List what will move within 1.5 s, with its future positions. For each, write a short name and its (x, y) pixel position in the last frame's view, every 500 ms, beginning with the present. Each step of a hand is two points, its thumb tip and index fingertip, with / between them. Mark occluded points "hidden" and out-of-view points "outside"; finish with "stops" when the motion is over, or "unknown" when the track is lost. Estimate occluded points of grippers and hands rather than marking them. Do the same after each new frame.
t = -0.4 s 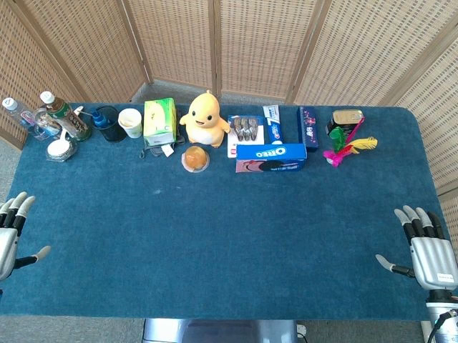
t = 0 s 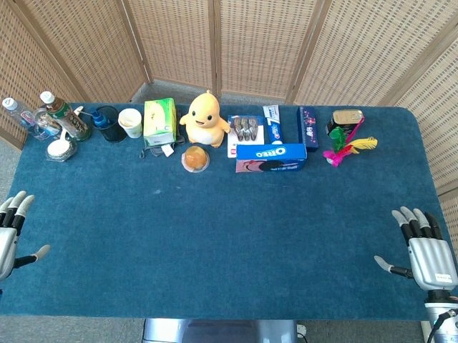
left robot hand: (49, 246)/(33, 196) (85, 242)/(93, 198) (148, 252)/(171, 223) (185, 272)/(218, 260)
right robot hand: (375, 257)/(394, 212) (379, 255)/(398, 210) (384, 252)/(405, 208) (392, 251)/(416, 208)

